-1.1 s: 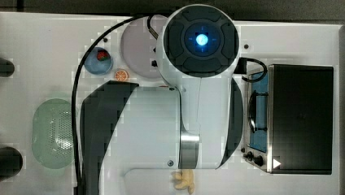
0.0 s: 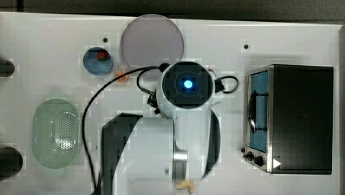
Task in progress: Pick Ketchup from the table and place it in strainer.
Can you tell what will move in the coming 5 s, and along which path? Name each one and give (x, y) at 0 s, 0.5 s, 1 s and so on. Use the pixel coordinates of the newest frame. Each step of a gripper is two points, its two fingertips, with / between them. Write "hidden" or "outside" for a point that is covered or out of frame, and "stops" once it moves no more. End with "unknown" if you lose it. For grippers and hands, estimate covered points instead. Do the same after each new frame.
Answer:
red ketchup bottle: (164, 109) (164, 109) (164, 109) (164, 109) (165, 107) hidden hidden (124, 113) (77, 134) (62, 132) (66, 127)
green oval strainer: (57, 133) (57, 133) (57, 133) (57, 133) (57, 133) (57, 133) (57, 133) (57, 133) (57, 133) (61, 133) (68, 131)
gripper: (190, 117)/(161, 106) (185, 115)/(159, 116) (185, 101)/(161, 106) (180, 112)/(159, 117) (176, 117)/(161, 120) (179, 112)/(164, 115) (178, 111)/(160, 115) (136, 113)/(116, 117) (84, 134)/(64, 136) (64, 137)/(44, 136) (66, 137)/(45, 135)

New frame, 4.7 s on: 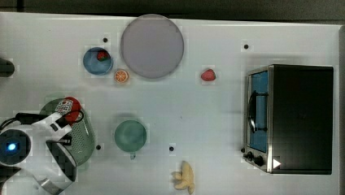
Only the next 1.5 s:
red ketchup bottle: (62, 125) (70, 129) (73, 131) (75, 133)
gripper: (64, 138)/(44, 137) (73, 135)/(46, 133) (77, 131)/(50, 127) (90, 118)/(59, 105)

